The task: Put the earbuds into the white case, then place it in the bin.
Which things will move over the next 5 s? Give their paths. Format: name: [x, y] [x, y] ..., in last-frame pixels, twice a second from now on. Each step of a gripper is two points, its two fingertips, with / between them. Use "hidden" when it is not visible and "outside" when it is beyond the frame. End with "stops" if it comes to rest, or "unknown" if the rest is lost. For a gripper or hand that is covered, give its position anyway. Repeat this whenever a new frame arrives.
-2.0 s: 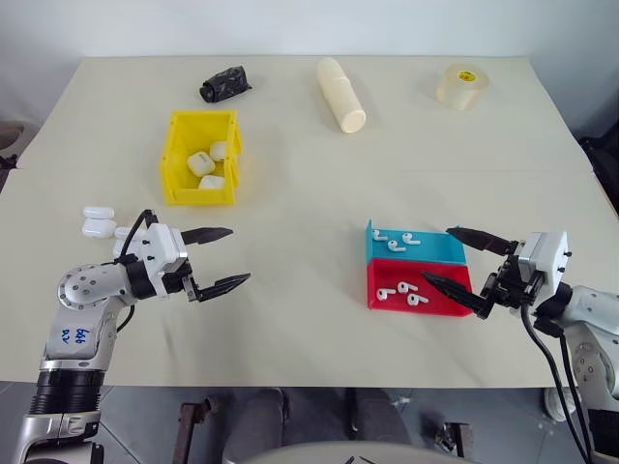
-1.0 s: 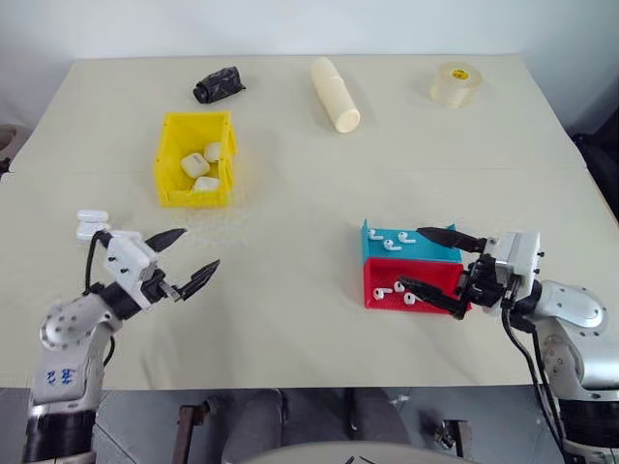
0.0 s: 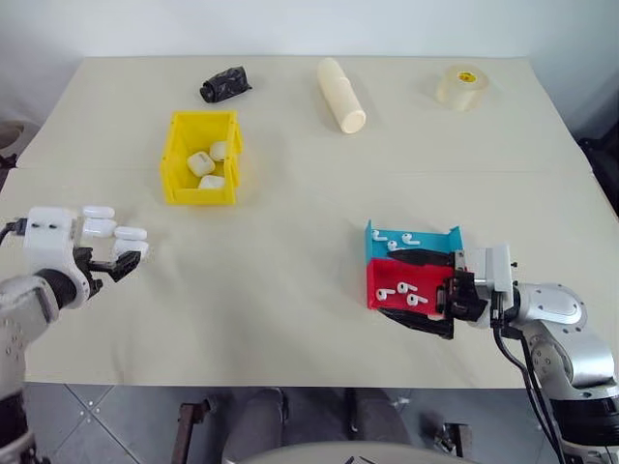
white earbud charging case: [131, 243] [126, 246] [127, 248] [132, 251] [167, 255] [250, 262] [331, 280] [341, 277] [345, 286] stops
left gripper: [89, 248]/[139, 252] [112, 233]/[151, 255] [118, 236]/[152, 259] [119, 245]/[150, 264] [155, 248]/[182, 271] [242, 248]/[265, 283] [325, 256]/[343, 305] [338, 253]/[353, 304] [342, 261]/[358, 313] stops
right gripper: [387, 254]/[378, 309] [381, 256]/[372, 313] [380, 255]/[369, 312] [381, 252]/[368, 308] [394, 255]/[379, 308] [427, 260]/[407, 311] [479, 281]/[454, 328] [465, 280]/[447, 330] [432, 284]/[416, 334] [428, 284]/[415, 329] [423, 285]/[412, 325]

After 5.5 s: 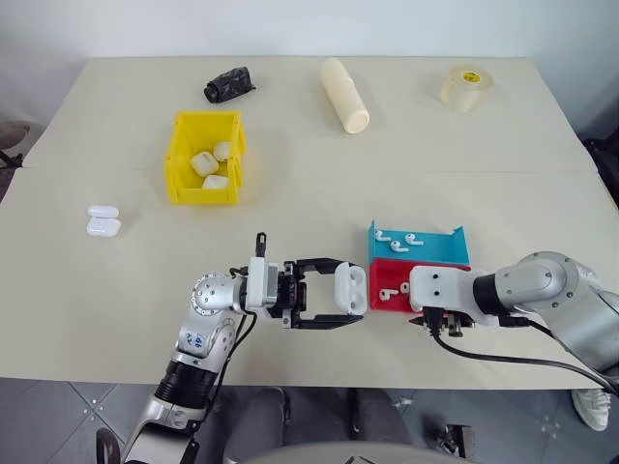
white earbud charging case: [351, 289] [350, 287] [350, 286] [344, 284] [339, 277] [341, 276] [339, 276] [339, 275] [338, 275] [330, 275] [331, 274]
white earbud: hidden hidden hidden [390, 262] [361, 245] [351, 249] [346, 253] [344, 254] [345, 261] [337, 263] [337, 262]
left gripper: [348, 263]/[363, 317] [348, 262]/[363, 315] [348, 261]/[363, 314] [343, 258]/[357, 312] [337, 254]/[352, 305] [339, 252]/[355, 304] [338, 251]/[355, 303] [337, 251]/[353, 303] [338, 251]/[353, 303] [328, 253]/[345, 303] [328, 253]/[345, 301]
right gripper: [418, 285]/[409, 321] [418, 291]/[413, 312] [421, 296]/[417, 308] [390, 252]/[383, 269] [359, 234]/[349, 250] [348, 239]/[339, 253] [345, 243]/[336, 256] [343, 244]/[334, 257] [345, 233]/[323, 276] [439, 256]/[413, 298] [491, 268]/[464, 308]

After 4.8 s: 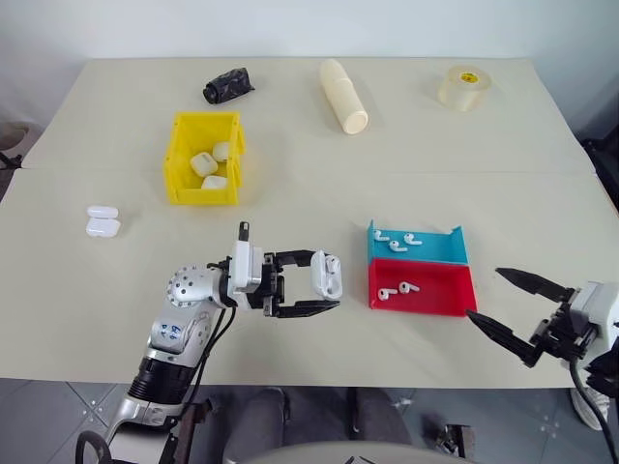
white earbud charging case: [326, 276] [336, 272] [341, 268] [341, 267] [340, 266] [339, 265] [339, 260] [339, 255] [338, 253] [337, 250] [337, 246]
white earbud: [332, 264] [341, 260] [346, 256] [346, 255] [345, 255] [344, 253] [344, 249] [343, 244] [342, 242] [341, 239] [341, 235]
white earbud: [411, 239] [413, 239] [415, 240] [413, 239] [412, 237] [408, 236] [390, 234] [369, 233] [352, 247] [345, 252] [345, 252]
left gripper: [322, 254]/[339, 303] [332, 251]/[350, 298] [338, 247]/[357, 293] [336, 247]/[356, 292] [335, 247]/[355, 291] [335, 246]/[355, 290] [334, 242]/[354, 286] [335, 236]/[354, 280] [333, 236]/[353, 278] [333, 234]/[352, 276] [332, 230]/[353, 271]
right gripper: [495, 270]/[466, 311] [465, 244]/[444, 283] [426, 214]/[415, 252] [419, 220]/[412, 248] [413, 226]/[408, 244] [406, 229]/[403, 241] [388, 227]/[384, 238] [368, 225]/[363, 237] [351, 238]/[345, 250] [345, 243]/[337, 259] [347, 241]/[334, 268]

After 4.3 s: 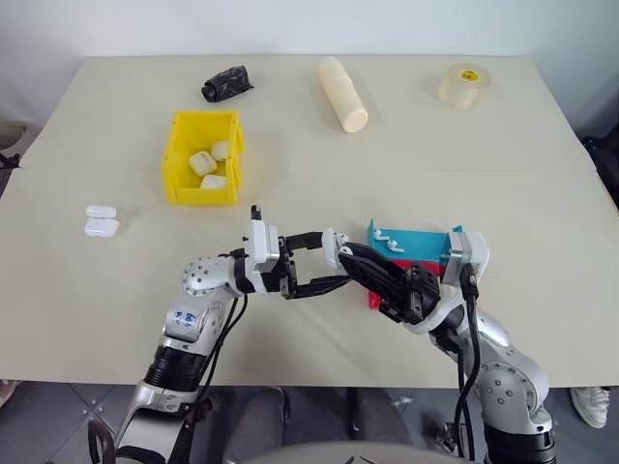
white earbud charging case: [338, 252] [337, 247] [337, 243] [326, 253] [315, 271] [316, 275] [285, 260] [252, 231] [229, 196] [207, 161] [217, 162]
left gripper: [333, 236]/[352, 277] [332, 232]/[353, 273] [332, 228]/[354, 269] [322, 236]/[338, 277] [313, 253]/[320, 292] [314, 257]/[319, 295] [278, 246]/[294, 276] [240, 219]/[265, 240] [215, 185]/[243, 196] [190, 151]/[221, 153] [202, 195]/[228, 224]
right gripper: [344, 244]/[338, 255] [346, 242]/[335, 264] [348, 240]/[333, 273] [346, 249]/[335, 273] [320, 265]/[317, 273] [316, 269]/[314, 274] [366, 254]/[358, 274] [390, 240]/[374, 273] [399, 233]/[378, 272] [408, 226]/[381, 271] [420, 237]/[399, 283]

